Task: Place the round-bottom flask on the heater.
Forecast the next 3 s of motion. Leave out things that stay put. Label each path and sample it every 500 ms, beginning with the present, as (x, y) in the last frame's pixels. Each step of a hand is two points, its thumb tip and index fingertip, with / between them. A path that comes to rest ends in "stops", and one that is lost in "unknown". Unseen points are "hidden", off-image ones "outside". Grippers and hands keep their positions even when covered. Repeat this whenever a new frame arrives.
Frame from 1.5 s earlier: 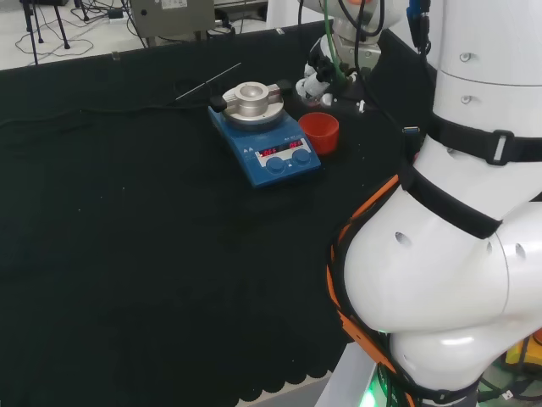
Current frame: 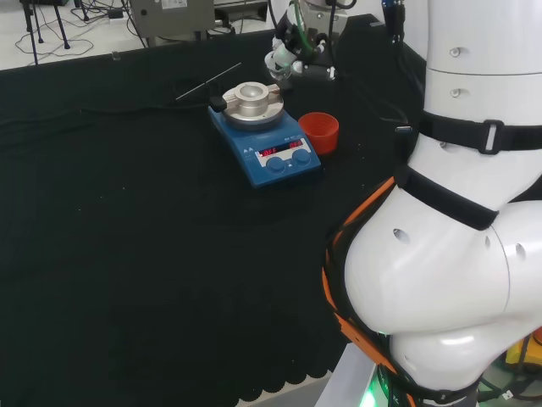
small glass round-bottom flask: (279, 69) (268, 71) (257, 74) (252, 80) (252, 86) stops
robot hand: (284, 62)/(270, 62) (272, 64)/(258, 65) (260, 66)/(246, 69) (255, 70)/(241, 74) (258, 74)/(246, 75) (263, 73)/(251, 73) (263, 69)/(251, 70)

